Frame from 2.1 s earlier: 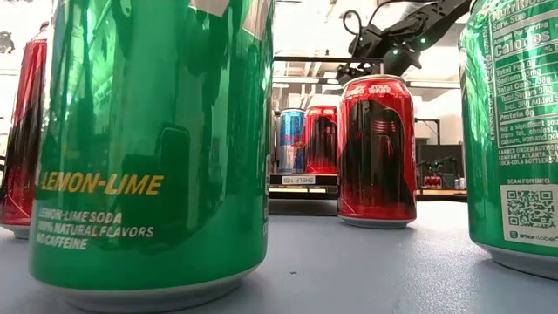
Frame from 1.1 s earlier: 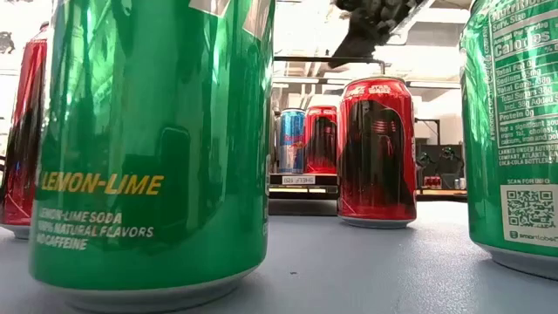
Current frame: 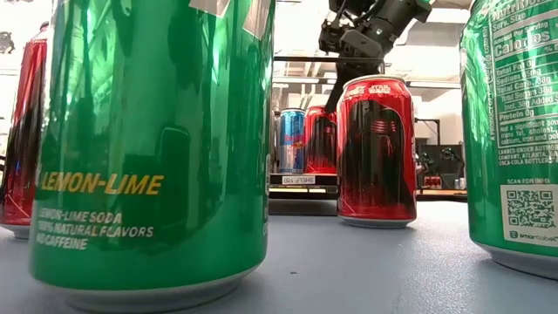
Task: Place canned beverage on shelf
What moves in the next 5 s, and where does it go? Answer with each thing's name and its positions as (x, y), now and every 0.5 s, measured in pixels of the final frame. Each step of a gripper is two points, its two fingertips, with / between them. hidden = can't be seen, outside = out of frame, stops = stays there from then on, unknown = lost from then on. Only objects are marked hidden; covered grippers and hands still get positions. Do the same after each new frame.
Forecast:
robot's right gripper: (325, 110)/(325, 110) (326, 109)/(326, 109) (346, 5)/(346, 5) outside outside outside outside outside outside/(360, 6) (376, 32)/(365, 61) (370, 43)/(359, 77)

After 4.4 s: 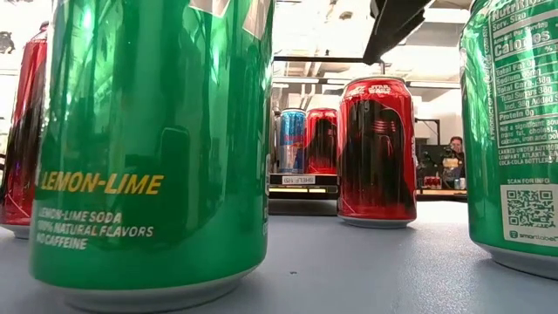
red and black soda can: (377, 152) (377, 152) (377, 152) (377, 152) (373, 114) (365, 21) (301, 0) (277, 61) (278, 94) (283, 115) (284, 122)
robot's right gripper: (380, 24)/(368, 54) (368, 40)/(359, 71) (373, 77)/(360, 108) (373, 101)/(363, 121) (382, 72)/(372, 93) outside outside (275, 36)/(277, 44) (278, 85)/(277, 88) (280, 97)/(278, 99) (280, 96)/(275, 98)

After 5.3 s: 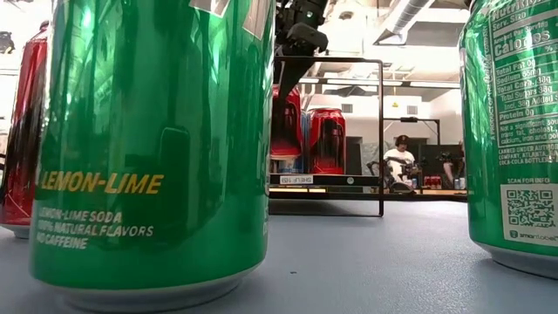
red and black soda can: (283, 121) (284, 138) (287, 140) stops
robot's right gripper: (279, 95)/(273, 97) (279, 110)/(274, 112) (282, 115)/(278, 117) (282, 114)/(277, 118) (285, 115)/(280, 119) (290, 117)/(284, 119) (282, 84)/(277, 88) (278, 84)/(278, 85) (279, 96)/(279, 96) (284, 108)/(284, 108) (287, 110)/(287, 110)

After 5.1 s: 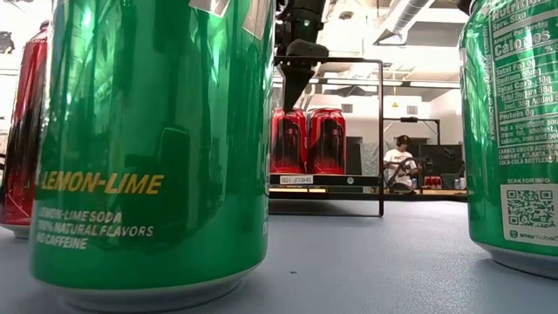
robot's right gripper: (288, 110)/(288, 110) (268, 29)/(268, 29) outside outside outside/(85, 34) (75, 47)/(102, 84) (93, 22)/(116, 62) outside (224, 55)/(238, 65) (224, 92)/(236, 97) (227, 87)/(233, 95)

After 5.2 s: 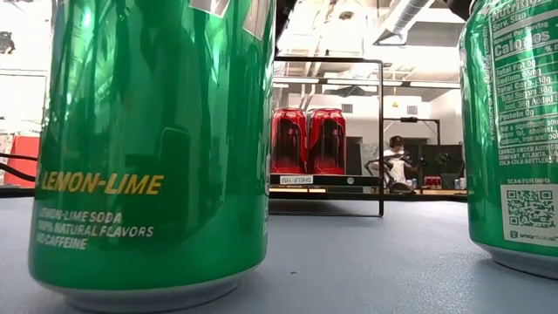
red and black soda can: hidden hidden (293, 61) (265, 108) (257, 134) stops
robot's right gripper: (228, 89)/(234, 97) (259, 51)/(258, 64) (289, 36)/(291, 51) (255, 75)/(260, 86) (248, 102)/(255, 110) (250, 101)/(256, 110) (246, 72)/(255, 84) (259, 36)/(259, 41) (257, 68)/(257, 69) (257, 81)/(257, 81) (250, 76)/(250, 76)

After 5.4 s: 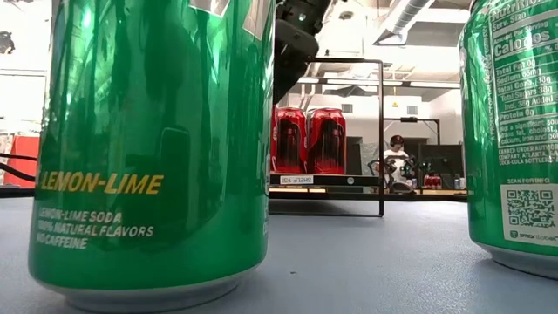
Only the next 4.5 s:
robot's right gripper: (255, 114)/(255, 114) (259, 117)/(259, 117) (249, 89)/(249, 89) (260, 98)/(260, 98) (261, 102)/(261, 102) (255, 101)/(255, 101) (251, 105)/(251, 105) (254, 113)/(254, 113) (254, 110)/(254, 110) (278, 35)/(278, 35)

